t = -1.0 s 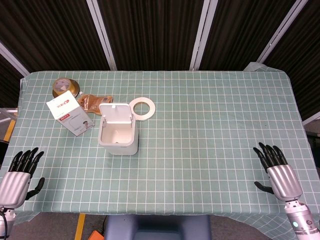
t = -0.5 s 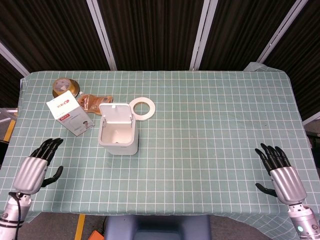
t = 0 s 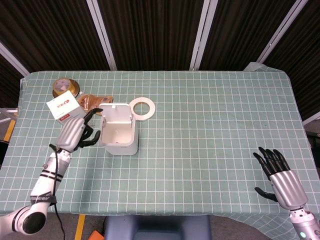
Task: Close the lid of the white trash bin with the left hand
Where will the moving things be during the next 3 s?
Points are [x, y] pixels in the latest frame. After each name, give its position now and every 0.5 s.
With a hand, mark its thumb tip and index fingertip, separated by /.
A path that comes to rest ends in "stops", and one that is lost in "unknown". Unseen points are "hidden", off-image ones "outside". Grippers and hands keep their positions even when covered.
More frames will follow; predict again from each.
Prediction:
left hand: [99, 131]/[102, 109] [124, 122]/[128, 101] [122, 131]/[128, 113] [111, 150]/[119, 132] [109, 153]/[117, 133] [93, 163]/[102, 137] [36, 188]/[38, 161]
right hand: [255, 188]/[254, 153] [256, 189]/[254, 154] [257, 190]/[254, 154] [255, 192]/[252, 156] [254, 194]/[252, 157] [253, 195]/[250, 159] [250, 196]/[246, 160]

